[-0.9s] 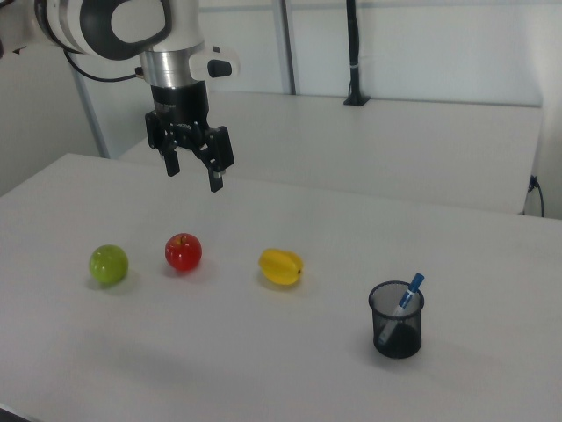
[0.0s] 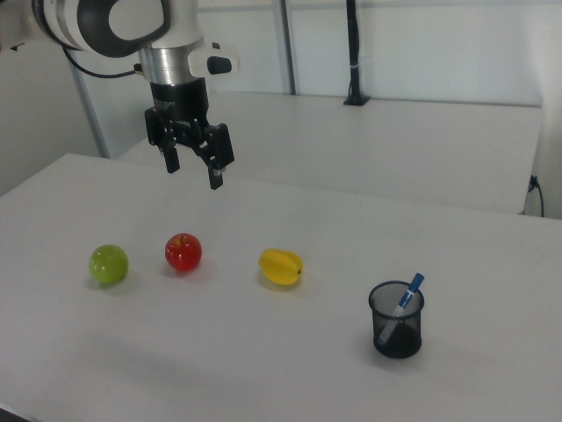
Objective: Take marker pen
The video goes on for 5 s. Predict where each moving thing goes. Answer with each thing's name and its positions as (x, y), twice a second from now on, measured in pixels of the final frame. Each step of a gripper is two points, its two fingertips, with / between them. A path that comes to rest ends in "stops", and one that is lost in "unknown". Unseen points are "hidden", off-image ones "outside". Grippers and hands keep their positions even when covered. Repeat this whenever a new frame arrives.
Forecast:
blue and white marker pen: (400, 309) (400, 309) (400, 309) (400, 309) (400, 309) (400, 309) (400, 309) (401, 309) (402, 310) (403, 308) (407, 284)
gripper: (217, 185)/(177, 170) (226, 183)/(187, 168) (303, 188)/(266, 171) (373, 225)/(338, 204) (417, 258)/(387, 230) (442, 288)/(417, 260) (438, 289)/(414, 264) (432, 288)/(408, 265) (428, 284)/(415, 273) (425, 281)/(418, 276) (426, 279)/(419, 274)

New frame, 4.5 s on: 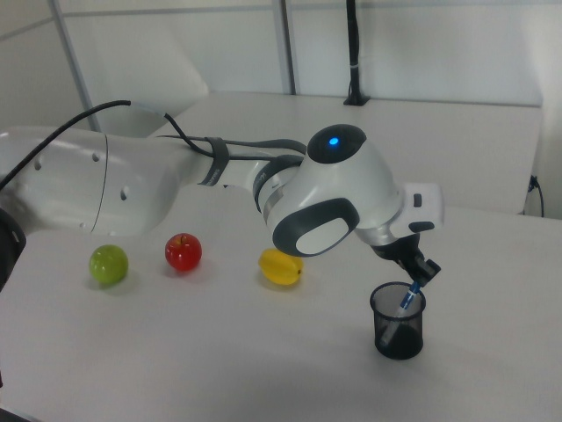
blue and white marker pen: (402, 310) (407, 287) (411, 263) (381, 243) (309, 227) (250, 236) (207, 275) (201, 297) (194, 318) (192, 324) (191, 330)
gripper: (425, 281)/(418, 276) (425, 279)/(419, 274) (434, 248)/(427, 244) (421, 188)/(414, 184) (345, 169)/(338, 166) (265, 204)/(258, 200) (229, 244)/(222, 242) (221, 269)/(214, 267) (213, 289)/(206, 287) (215, 299)/(198, 296) (229, 281)/(193, 274)

